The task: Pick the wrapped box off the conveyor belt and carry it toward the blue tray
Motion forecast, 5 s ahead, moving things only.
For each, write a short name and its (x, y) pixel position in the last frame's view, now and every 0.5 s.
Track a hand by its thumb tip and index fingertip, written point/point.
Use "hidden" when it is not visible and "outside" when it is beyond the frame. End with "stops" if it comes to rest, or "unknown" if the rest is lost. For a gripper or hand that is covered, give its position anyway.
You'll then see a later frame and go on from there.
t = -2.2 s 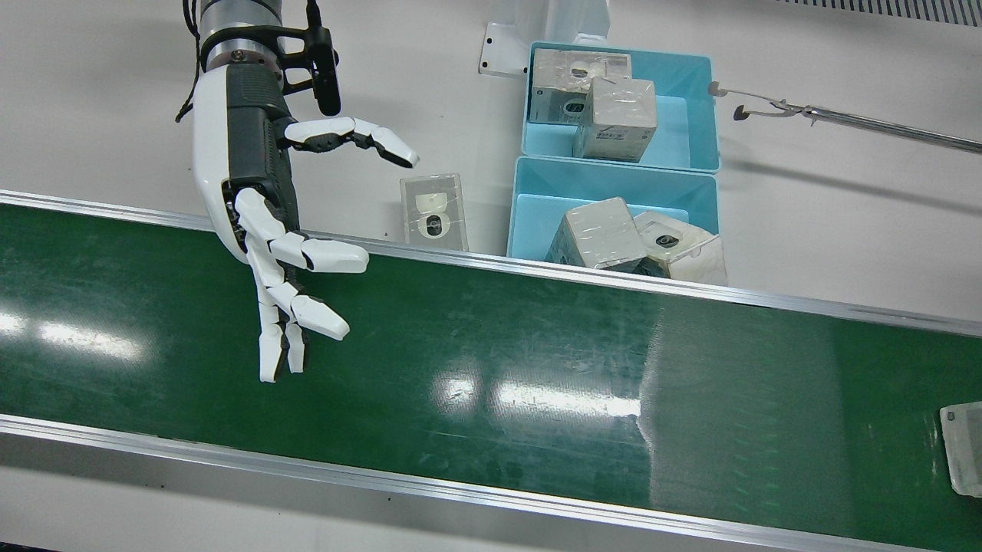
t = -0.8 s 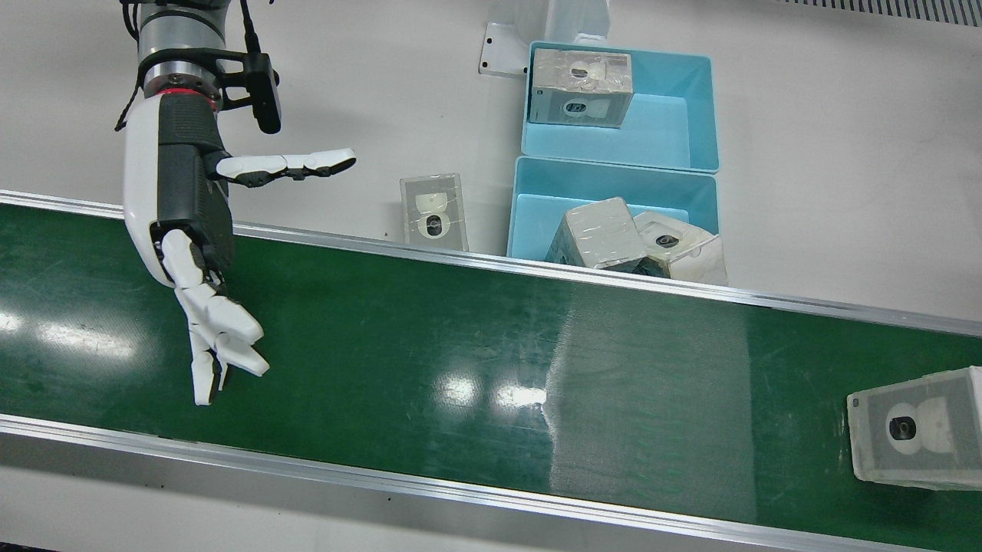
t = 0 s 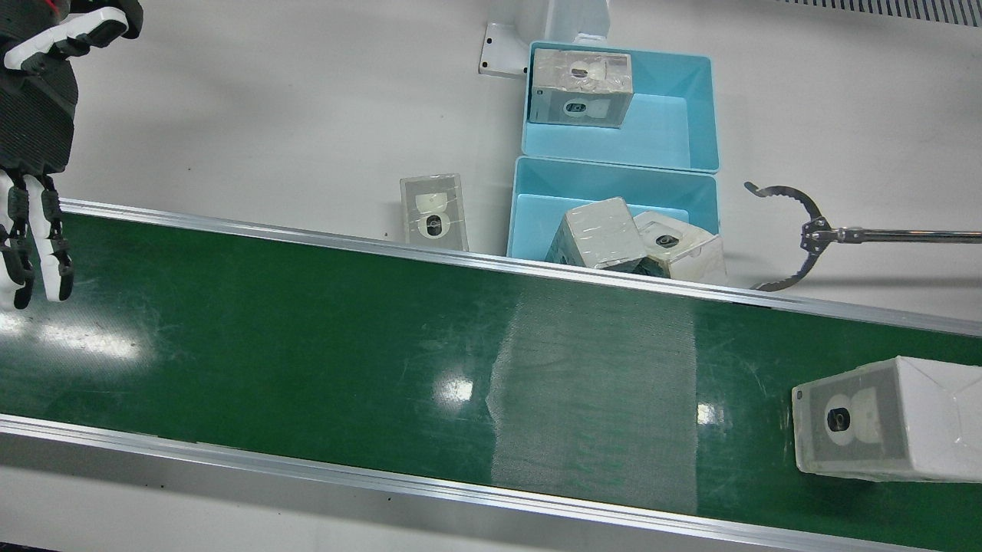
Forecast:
large white wrapped box: (896, 420) (866, 414) (823, 408) (784, 403) (743, 397) (701, 391) (659, 385) (618, 379) (577, 374) (536, 368) (495, 361)
small wrapped box 2: (677, 253) (675, 248) (902, 108) hidden hidden hidden hidden hidden hidden hidden hidden
metal reacher tool: (859, 236) (818, 236) (942, 102) (961, 118) (913, 164) (818, 231) (844, 197) (909, 132) (934, 88) (885, 86) (835, 83)
five-fingered robot hand: (126, 21)/(22, 304) (158, 23)/(66, 278) (182, 80)/(46, 297) (195, 93)/(66, 307) (206, 102)/(84, 313) (214, 107)/(100, 317) (225, 127)/(116, 333) (238, 150)/(132, 354) (256, 174)/(155, 373) (287, 200)/(192, 389) (318, 226)/(228, 405)

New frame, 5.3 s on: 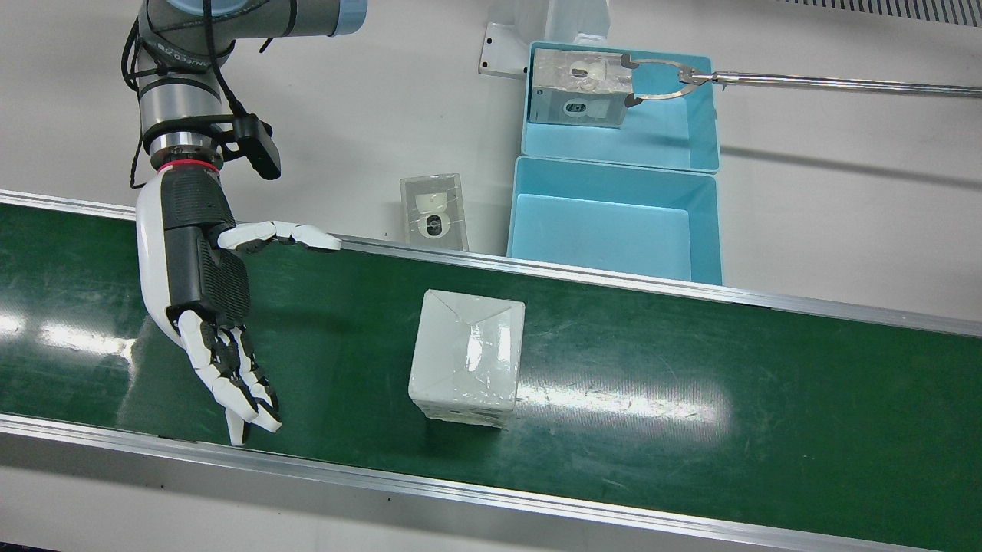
large white wrapped box: (466, 357) (425, 352) (383, 348) (363, 337) (348, 325) (347, 301) (417, 220) (487, 139) (536, 135) (577, 157) (610, 180)
metal reacher tool: (801, 81) (801, 86) (801, 91) (796, 96) (791, 101) (793, 104) (842, 95) (890, 85) (898, 89) (892, 98) (887, 106)
five-fingered robot hand: (339, 244)/(253, 416) (349, 248)/(270, 420) (360, 252)/(286, 425) (361, 250)/(301, 410) (359, 247)/(315, 390) (368, 228)/(340, 357) (433, 131)/(420, 258) (499, 34)/(501, 160) (554, 7)/(574, 108) (606, 3)/(645, 72) (642, 0)/(693, 41)

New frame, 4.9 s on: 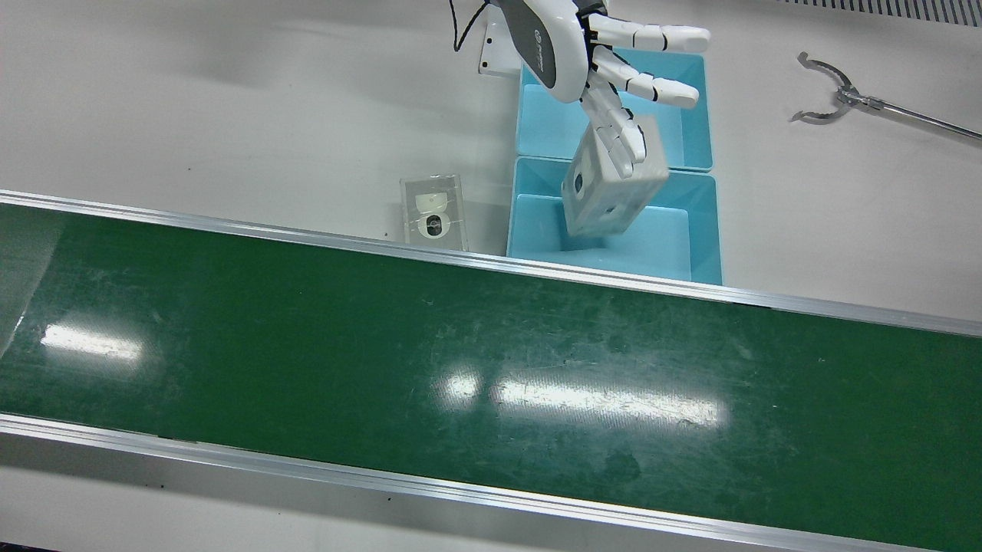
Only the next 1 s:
large white wrapped box: (614, 176) (580, 208) (552, 235)
five-fingered robot hand: (652, 0)/(707, 40) (573, 1)/(593, 48) (509, 2)/(500, 55)

